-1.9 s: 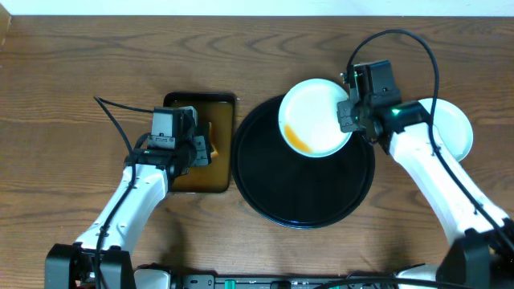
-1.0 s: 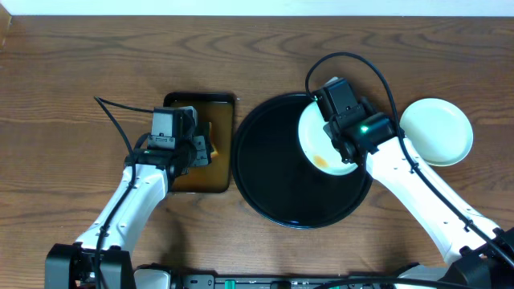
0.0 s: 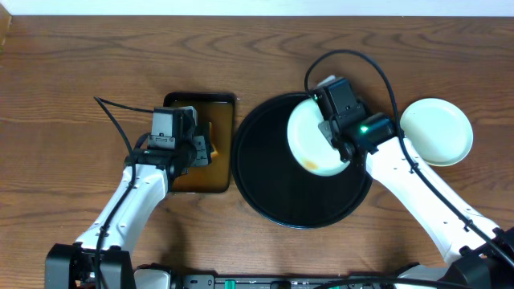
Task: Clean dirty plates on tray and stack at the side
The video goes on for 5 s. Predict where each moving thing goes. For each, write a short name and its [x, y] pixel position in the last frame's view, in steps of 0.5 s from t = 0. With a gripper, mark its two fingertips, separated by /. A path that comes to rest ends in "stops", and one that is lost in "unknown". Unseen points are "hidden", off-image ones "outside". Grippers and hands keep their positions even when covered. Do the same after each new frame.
pale green plate with orange smear: [321, 136] [323, 125] [324, 122] [322, 130] [324, 120] [336, 101] [354, 103] [391, 97] [432, 108] [440, 125] [436, 130]
robot's right gripper: [347, 112]/[347, 112] [350, 119]/[350, 119] [349, 116]/[349, 116] [351, 109]/[351, 109] [354, 106]/[354, 106] [380, 102]/[380, 102] [386, 110]/[386, 110] [430, 115]/[430, 115] [474, 134]/[474, 134] [469, 147]/[471, 149] [445, 132]/[456, 147]

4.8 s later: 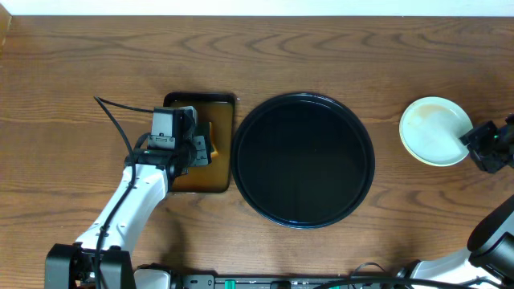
robot's left gripper: [192, 147]/[209, 146] [192, 148]/[208, 146] [183, 154]/[211, 151] [167, 162]/[198, 160] [160, 172]/[196, 170] stops
robot's right gripper: [461, 138]/[471, 153] [401, 121]/[418, 130] [352, 126]/[389, 125] [355, 132]/[394, 131] [369, 150]/[412, 151] [368, 151]/[411, 153] [372, 146]/[416, 146] [380, 152]/[426, 150] [385, 161]/[429, 162] [381, 164]/[425, 164] [381, 164]/[424, 164]

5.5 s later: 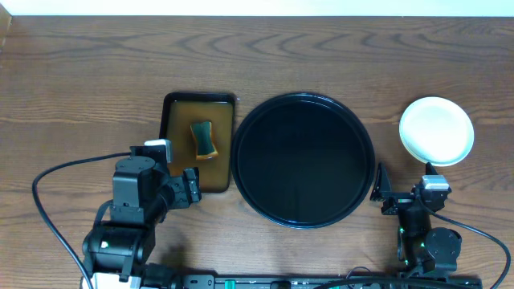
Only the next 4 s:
robot's left gripper: [160, 172]/[196, 170] [146, 180]/[182, 176] [143, 163]/[180, 161] stops

